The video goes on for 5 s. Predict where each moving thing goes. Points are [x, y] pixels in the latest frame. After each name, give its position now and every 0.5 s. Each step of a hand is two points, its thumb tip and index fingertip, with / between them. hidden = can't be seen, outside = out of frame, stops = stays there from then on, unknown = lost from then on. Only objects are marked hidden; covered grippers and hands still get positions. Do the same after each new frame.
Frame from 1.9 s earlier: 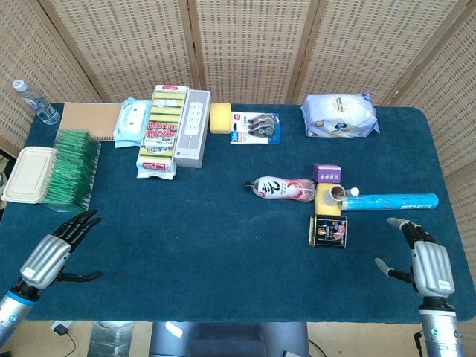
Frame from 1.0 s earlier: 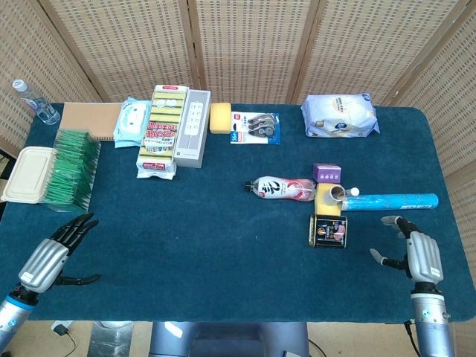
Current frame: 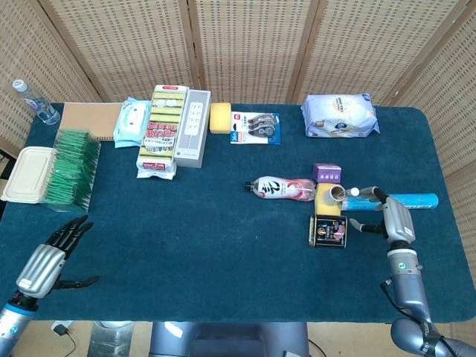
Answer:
clear test tube with white cap: [342, 195] [342, 195] [339, 195] [334, 196] [330, 196] [328, 195] [328, 191] [330, 188] [333, 185] [339, 195] [344, 220]
blue food wrap roll: [389, 202] [389, 202] [389, 202] [389, 203] [390, 208] [391, 213] stops
right robot hand: [350, 219]/[361, 191] [338, 213]/[345, 187] [332, 208]/[338, 189] [327, 203]/[334, 189] [323, 198]/[330, 187] [321, 193]/[328, 185] [320, 186]/[327, 180] [323, 182]/[331, 176] [325, 178]/[334, 173] [323, 189]/[335, 186] [321, 216]/[333, 213]

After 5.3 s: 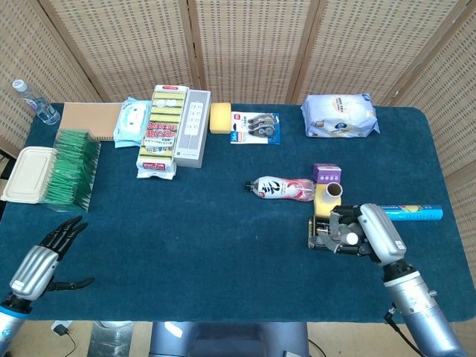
clear test tube with white cap: [346, 237] [352, 233] [344, 236] [345, 235] [358, 230] [360, 219] [343, 243] [341, 252] [351, 242] [344, 226] [342, 195]
right robot hand: [320, 234]/[332, 231] [328, 226]/[343, 225] [325, 229]/[338, 229] [326, 227]/[340, 228] [337, 220]/[352, 222] [341, 209]/[356, 212] [324, 237]/[336, 237] [322, 246]/[335, 247] [331, 234]/[345, 235] [326, 218]/[339, 220] [328, 186]/[339, 187]

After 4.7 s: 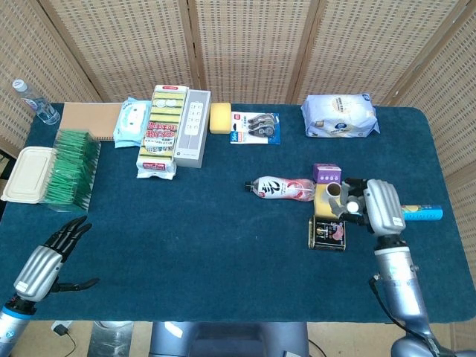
clear test tube with white cap: [346, 208] [339, 187] [337, 184] [335, 185] [330, 187] [332, 187] [330, 190] [332, 187] [337, 190] [321, 186] [314, 185]
white cardboard tube: [332, 193] [332, 193] [332, 193] [332, 193] [330, 193] [330, 193] [329, 193] [329, 193] [331, 193] [325, 192] [321, 191]
right robot hand: [330, 199]/[343, 202] [326, 177]/[337, 177] [327, 178]/[336, 173] [326, 178]/[335, 173] [321, 181]/[328, 176] [321, 181]/[329, 178] [318, 186]/[326, 181] [321, 187]/[326, 171] [326, 190]/[331, 171] [322, 197]/[327, 162] [328, 196]/[336, 152]

